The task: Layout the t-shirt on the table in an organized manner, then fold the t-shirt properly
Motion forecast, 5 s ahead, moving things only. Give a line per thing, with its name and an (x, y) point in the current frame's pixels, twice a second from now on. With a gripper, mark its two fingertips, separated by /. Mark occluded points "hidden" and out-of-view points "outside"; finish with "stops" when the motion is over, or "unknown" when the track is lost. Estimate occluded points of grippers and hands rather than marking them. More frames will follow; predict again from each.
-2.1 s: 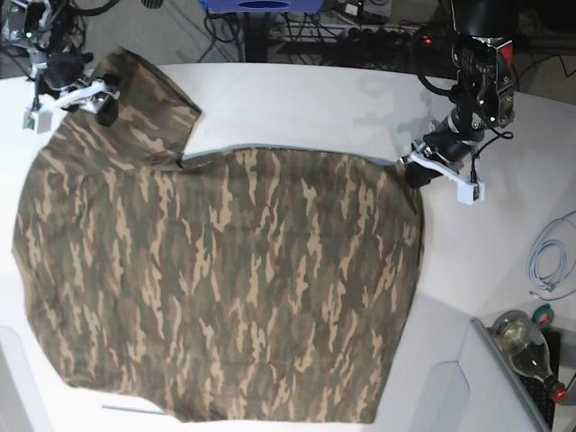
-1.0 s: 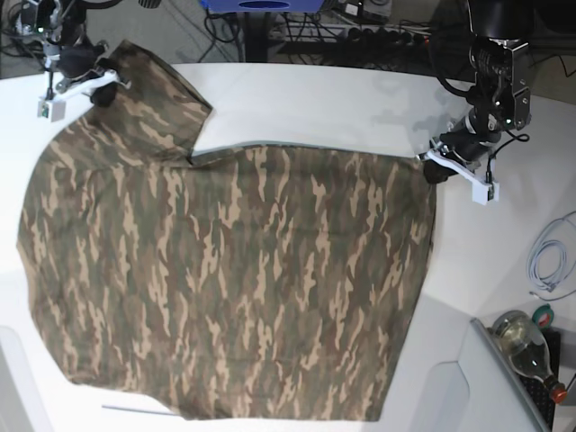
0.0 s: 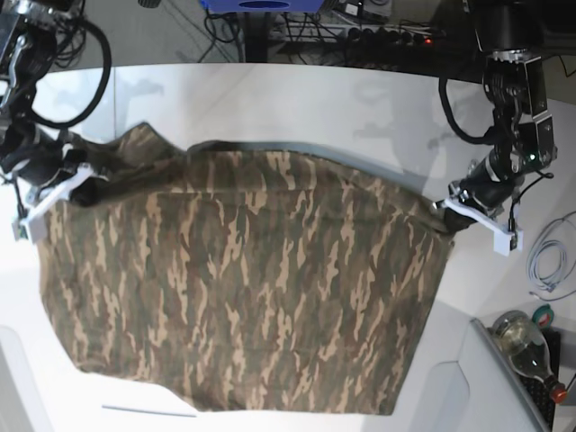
camouflage t-shirt: (245, 273) (241, 288) (239, 299) (240, 303) (241, 308) (243, 309) (246, 311) (248, 312) stops
robot's left gripper: (454, 227)/(453, 228) (422, 249)/(421, 249) (404, 274)/(403, 275) (414, 269)/(413, 269) (420, 257)/(419, 257) (436, 257)/(435, 257) (432, 257)/(431, 257) (432, 261)/(431, 262) (438, 260)/(437, 261) (441, 268)/(436, 272) (436, 295)/(407, 324)
robot's right gripper: (85, 205)/(84, 205) (70, 256)/(69, 256) (88, 286)/(87, 286) (103, 293)/(102, 293) (109, 298)/(108, 298) (109, 303)/(108, 303) (119, 309)/(118, 309) (122, 318)/(121, 318) (133, 323)/(132, 323) (142, 328)/(114, 327) (138, 317)/(106, 313)

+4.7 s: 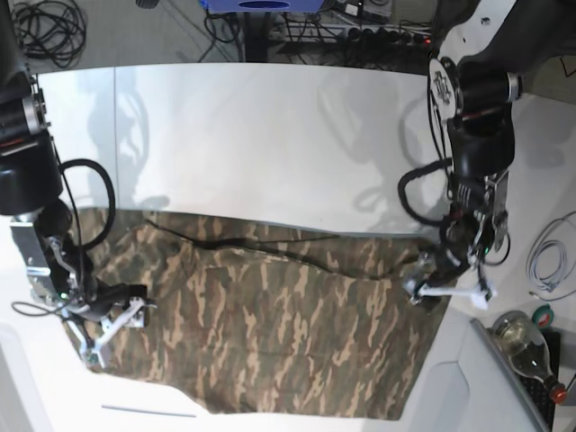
camouflage t-shirt: (251, 315) (252, 315) (252, 314) (252, 314) (252, 314) (252, 314) (252, 314) (252, 314) (251, 314) (263, 312) (269, 265)
robot's left gripper: (446, 271)/(420, 299) (439, 320)/(409, 350) (498, 228)/(465, 250) (497, 188)/(467, 208) (490, 196)/(460, 216) (475, 227)/(448, 251) (462, 247)/(445, 265) (446, 262)/(444, 264) (457, 292)/(456, 293) (469, 229)/(468, 230) (477, 186)/(477, 187)
robot's right gripper: (143, 328)/(111, 326) (132, 311)/(99, 305) (54, 244)/(32, 221) (76, 217)/(74, 189) (67, 219)/(67, 215) (69, 217)/(69, 216) (70, 217)/(70, 216) (70, 216)/(70, 215) (49, 236)/(49, 235) (41, 248)/(41, 247) (50, 191)/(50, 190)

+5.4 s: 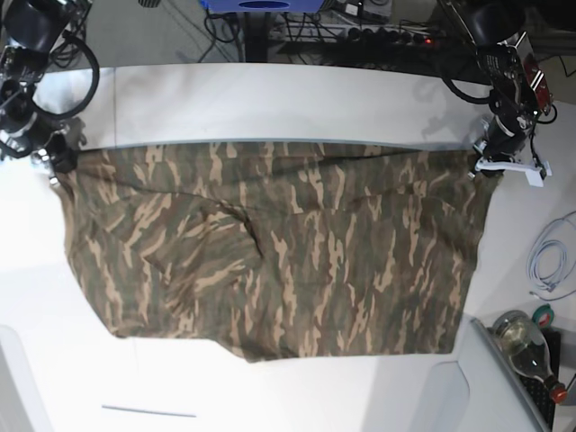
camouflage t-shirt: (277, 246) (277, 229) (271, 209) (267, 201) stops
robot's left gripper: (492, 170)/(491, 171) (497, 155)/(496, 156) (494, 137)/(493, 138) (490, 131)/(489, 132) (508, 117)/(482, 141) (565, 157)/(549, 172) (497, 186)/(496, 186) (479, 176)/(452, 181) (474, 170)/(452, 175) (472, 168)/(452, 172) (466, 172)/(465, 172)
robot's right gripper: (62, 170)/(61, 169) (62, 150)/(62, 149) (56, 124)/(56, 123) (49, 115)/(49, 114) (41, 133)/(36, 109) (36, 134)/(28, 109) (27, 135)/(19, 110) (22, 136)/(14, 111) (23, 131)/(15, 107) stops

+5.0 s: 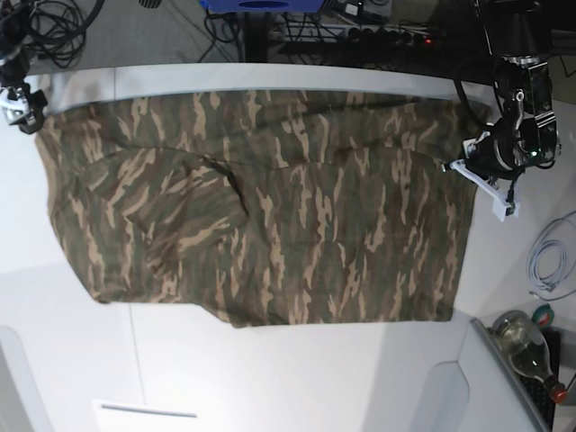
camouflage t-shirt: (265, 203) (267, 203) (270, 203) (273, 203) (274, 203) (275, 204) (275, 205) (278, 201) stops
robot's left gripper: (466, 172)/(465, 172) (488, 171)/(488, 171) (492, 187)/(491, 187) (494, 186)/(493, 186) (508, 189)/(486, 198) (488, 151)/(488, 151) (482, 137)/(482, 137) (507, 169)/(507, 169) (540, 204)/(540, 204) (542, 189)/(542, 189) (541, 191)/(541, 191)
robot's right gripper: (24, 132)/(16, 107) (16, 145)/(6, 120) (55, 158)/(40, 137) (78, 162)/(62, 142) (79, 162)/(62, 142) (65, 157)/(60, 153) (76, 130)/(76, 129) (51, 179)/(51, 179) (81, 280)/(60, 272) (94, 270)/(73, 262) (90, 274)/(88, 274)

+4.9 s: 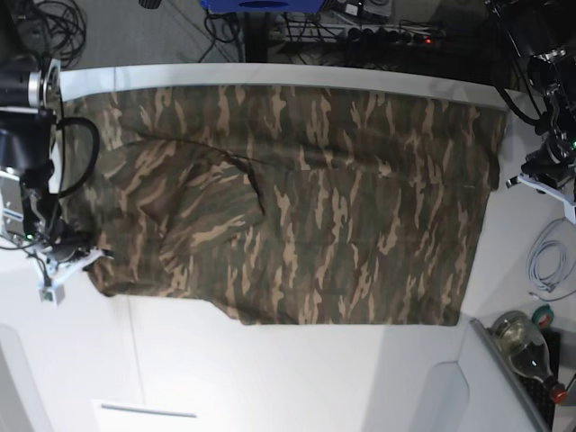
camouflage t-shirt: (278, 201) (284, 201) (287, 200) (290, 199) (293, 198) (297, 188) (300, 178) (301, 173) stops
robot's left gripper: (541, 190)/(541, 190) (508, 239)/(508, 239) (507, 252)/(473, 266) (487, 245)/(463, 254) (476, 258)/(475, 258) (497, 245)/(496, 245) (494, 222)/(493, 222) (491, 206)/(489, 206) stops
robot's right gripper: (88, 271)/(87, 271) (122, 247)/(120, 247) (129, 209)/(127, 209) (129, 203)/(128, 203) (129, 203)/(127, 203) (107, 219)/(106, 219) (118, 190)/(116, 190) (145, 145)/(128, 144) (137, 229)/(117, 224) (144, 239)/(125, 232) (142, 235)/(135, 232)

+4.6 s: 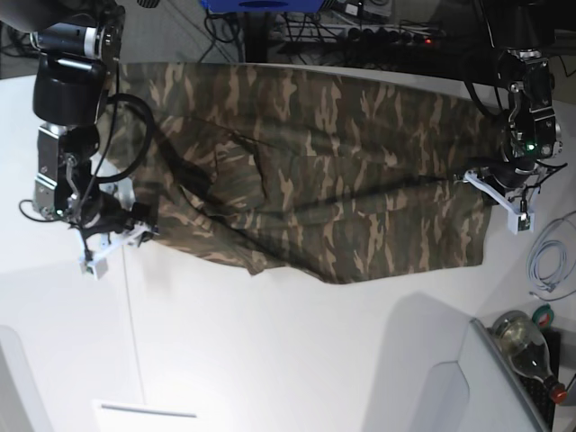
camouflage t-shirt: (300, 169) (298, 170) (297, 171) (297, 174) (297, 172) (297, 172) (297, 173) (297, 173) (297, 181) (296, 199) (290, 211)
robot's left gripper: (490, 202)/(489, 202) (490, 202)/(489, 203) (490, 202)/(489, 203) (489, 202)/(488, 202) (494, 197)/(488, 198) (549, 205)/(511, 218) (491, 246)/(454, 257) (489, 248)/(458, 258) (466, 267)/(465, 267) (473, 328)/(472, 328) (475, 329)/(473, 329)
robot's right gripper: (146, 240)/(127, 233) (139, 232)/(139, 232) (123, 271)/(123, 271) (130, 271)/(129, 271) (131, 273)/(131, 273) (131, 273)/(131, 273) (130, 273)/(129, 273) (129, 268)/(129, 268) (119, 274)/(119, 274) (110, 332)/(110, 332) (109, 345)/(108, 345)

